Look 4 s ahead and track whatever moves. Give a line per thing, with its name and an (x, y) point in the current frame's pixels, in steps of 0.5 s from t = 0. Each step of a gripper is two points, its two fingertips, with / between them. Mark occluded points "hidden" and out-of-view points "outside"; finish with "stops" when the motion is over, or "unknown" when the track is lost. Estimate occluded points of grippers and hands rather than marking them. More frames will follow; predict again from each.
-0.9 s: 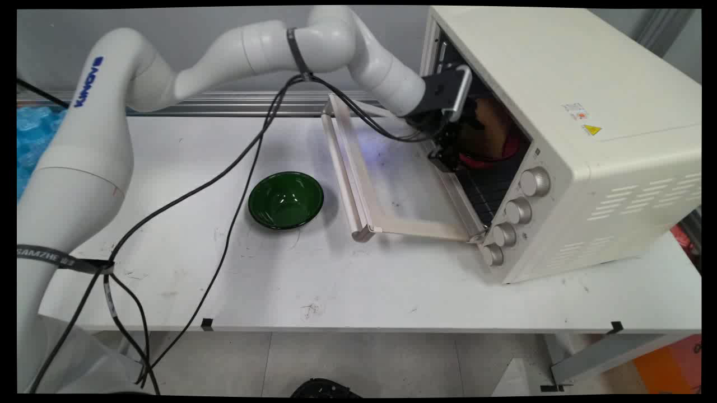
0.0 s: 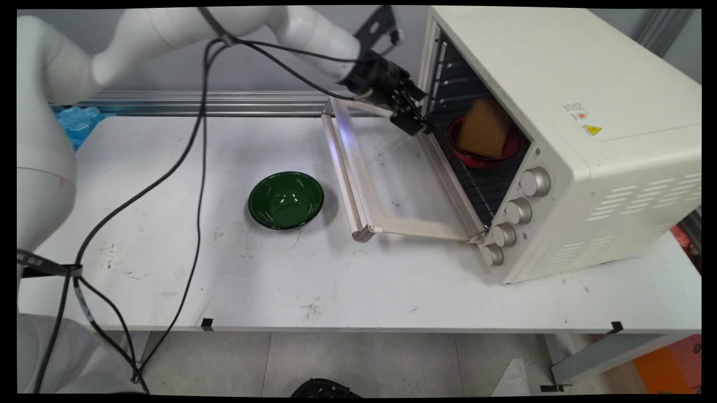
robot gripper: (430, 130)/(426, 96) (390, 134)/(384, 103) (350, 139)/(343, 110) (316, 148)/(310, 125) (302, 160)/(300, 148) (312, 169)/(311, 164) (333, 175)/(332, 170) (348, 171)/(347, 167) (363, 167)/(362, 163)

